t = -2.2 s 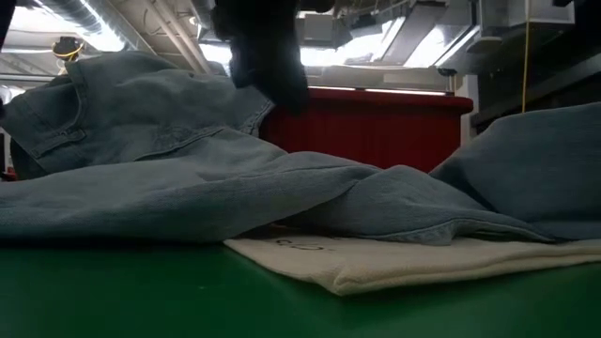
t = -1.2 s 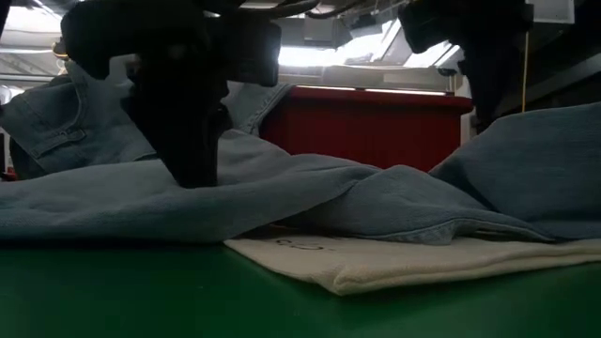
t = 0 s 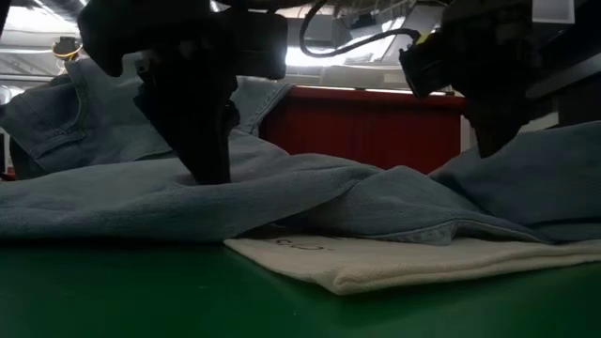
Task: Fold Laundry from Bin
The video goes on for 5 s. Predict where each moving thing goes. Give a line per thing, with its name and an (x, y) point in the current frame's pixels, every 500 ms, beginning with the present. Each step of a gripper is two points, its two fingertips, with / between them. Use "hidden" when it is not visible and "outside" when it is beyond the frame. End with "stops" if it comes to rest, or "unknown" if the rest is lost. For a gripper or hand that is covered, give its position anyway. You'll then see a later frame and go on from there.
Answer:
light blue jeans: (277, 172) (282, 172) (319, 161) (321, 160) (321, 160) (321, 160) (321, 160) (321, 161) (317, 161) (319, 152) (309, 151)
folded cream cloth: (423, 255) (409, 256) (409, 257) (409, 257) (409, 257) (409, 257) (409, 257) (409, 257) (409, 257) (406, 253) (405, 253)
left gripper: (205, 187)/(225, 186) (131, 219)/(160, 218) (83, 222)/(116, 224) (38, 225)/(64, 226) (38, 225)/(64, 226) (38, 225)/(64, 226) (38, 226)/(64, 227) (38, 226)/(64, 227) (38, 227)/(64, 228) (0, 230)/(5, 230) (0, 225)/(2, 225)
right gripper: (483, 157)/(490, 154) (522, 127)/(533, 124) (568, 0)/(582, 0) outside outside outside outside outside outside outside outside

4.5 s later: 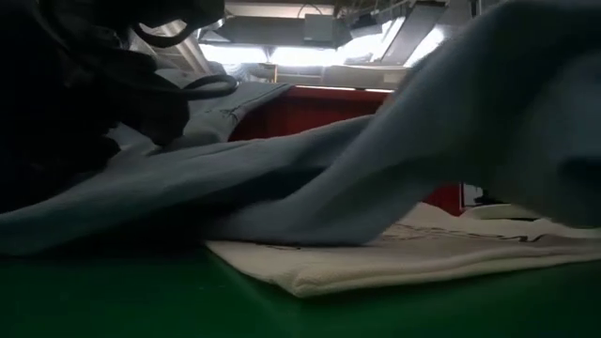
light blue jeans: (319, 152) (309, 151) (299, 153) (283, 172) (263, 189) (263, 188) (263, 188) (262, 189) (262, 188) (263, 184) (254, 180)
folded cream cloth: (406, 253) (405, 253) (405, 253) (405, 255) (407, 258) (412, 258) (412, 258) (412, 258) (418, 260) (428, 262) (421, 261)
left gripper: (0, 230)/(5, 230) (0, 225)/(2, 225) (0, 221)/(0, 221) (0, 221)/(0, 221) (0, 199)/(0, 195) (0, 146)/(0, 131) (121, 110)/(124, 105) (174, 109)/(167, 107) (129, 127)/(128, 125) (60, 156)/(69, 152) (0, 208)/(13, 205)
right gripper: outside outside (582, 61)/(596, 58) outside outside outside (515, 127)/(549, 117) (498, 162)/(530, 161) (492, 180)/(515, 183) (502, 171)/(511, 171) (532, 173)/(542, 172)

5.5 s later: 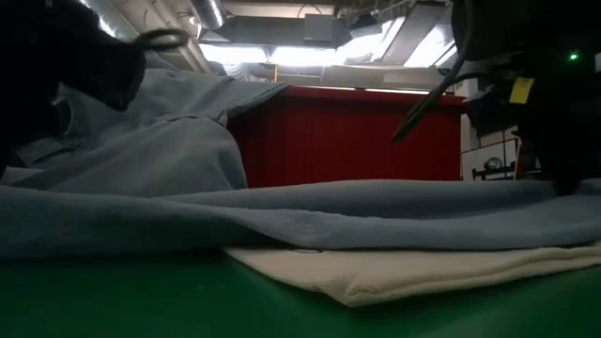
folded cream cloth: (422, 263) (423, 263) (423, 263) (419, 261) (408, 261) (398, 264) (397, 264) (385, 273) (346, 290) (315, 297) (315, 294)
left gripper: (0, 197)/(0, 192) (67, 175)/(78, 164) (193, 169)/(200, 166) (224, 188)/(233, 184) (207, 203)/(220, 200) (205, 191)/(216, 188) (196, 173)/(203, 170) (117, 202)/(134, 198) (20, 224)/(40, 219) (86, 187)/(92, 179) (238, 162)/(245, 157)
right gripper: (561, 195)/(571, 194) (550, 184)/(572, 180) (526, 168)/(560, 150) (539, 188)/(572, 171) (572, 218)/(596, 221) (581, 206)/(589, 207) (567, 187)/(575, 187) (577, 206)/(586, 205) (578, 185)/(587, 183) (582, 120)/(589, 118) (596, 75)/(599, 73)

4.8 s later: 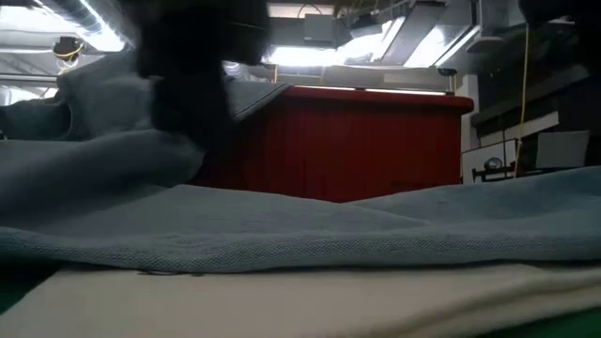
light blue jeans: (240, 195) (239, 193) (239, 192) (239, 192) (239, 192) (239, 192) (239, 192) (240, 192) (243, 192) (263, 183) (273, 178)
folded cream cloth: (315, 297) (316, 291) (317, 287) (317, 287) (317, 287) (317, 287) (317, 287) (321, 287) (330, 285) stops
left gripper: (216, 164)/(224, 160) (272, 160)/(278, 154) (305, 156)/(311, 151) (306, 155)/(314, 148) (306, 155)/(314, 148) (306, 155)/(314, 148) (306, 156)/(314, 149) (306, 155)/(314, 148) (316, 144)/(323, 138) (325, 137)/(332, 130) (318, 123)/(323, 115)
right gripper: (596, 75)/(599, 73) outside outside outside outside outside outside outside outside outside (478, 42)/(487, 45)

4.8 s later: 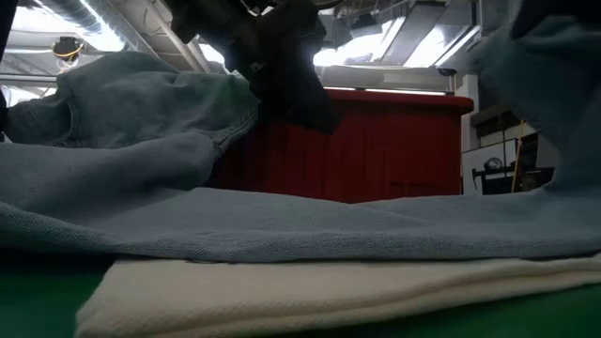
light blue jeans: (274, 178) (270, 176) (267, 174) (263, 172) (262, 178) stops
left gripper: (331, 133)/(338, 125) (298, 108)/(301, 101) (266, 83)/(265, 78) (234, 58)/(228, 54) (217, 62)/(213, 56) (230, 50)/(229, 36) (285, 46)/(281, 38) (322, 86)/(298, 112) (341, 120)/(312, 146) (335, 145)/(315, 155) (329, 136)/(320, 134)
right gripper: (513, 37)/(522, 39) (425, 49)/(434, 53) (337, 62)/(346, 67) (250, 75)/(257, 81) (258, 63)/(263, 80) (332, 66)/(339, 81) (435, 116)/(457, 108) (461, 133)/(500, 127) (447, 137)/(487, 134) (447, 153)/(478, 154) (454, 159)/(464, 161)

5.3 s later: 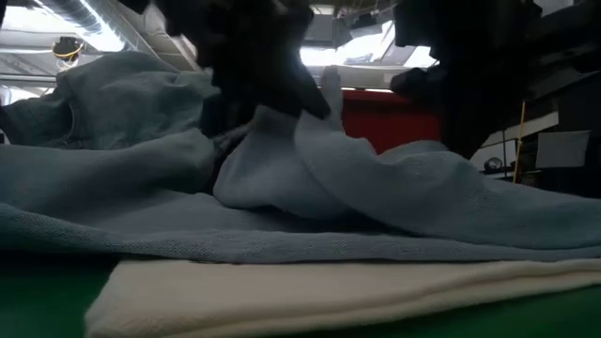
light blue jeans: (262, 180) (254, 174) (249, 181) (249, 186) (249, 187) (249, 187) (249, 188) (248, 189) (246, 191) stops
folded cream cloth: (335, 284) (347, 283) (347, 284) (350, 284) (350, 284) (350, 284) (349, 284) (345, 286) (341, 288) (334, 291) (332, 292)
left gripper: (326, 116)/(318, 114) (244, 101)/(237, 100) (89, 166)/(101, 160) (0, 163)/(8, 154) (46, 116)/(45, 100) (277, 87)/(269, 83) (417, 94)/(406, 98) (420, 155)/(410, 158) (423, 217)/(415, 219) (424, 230)/(416, 232) (424, 230)/(416, 233)
right gripper: (454, 158)/(465, 160) (450, 153)/(458, 152) (449, 163)/(456, 163) (449, 163)/(456, 163) (448, 163)/(455, 163) (443, 163)/(450, 163) (435, 161)/(443, 161) (424, 157)/(432, 157) (413, 153)/(422, 154) (459, 168)/(484, 164) (470, 196)/(502, 197)

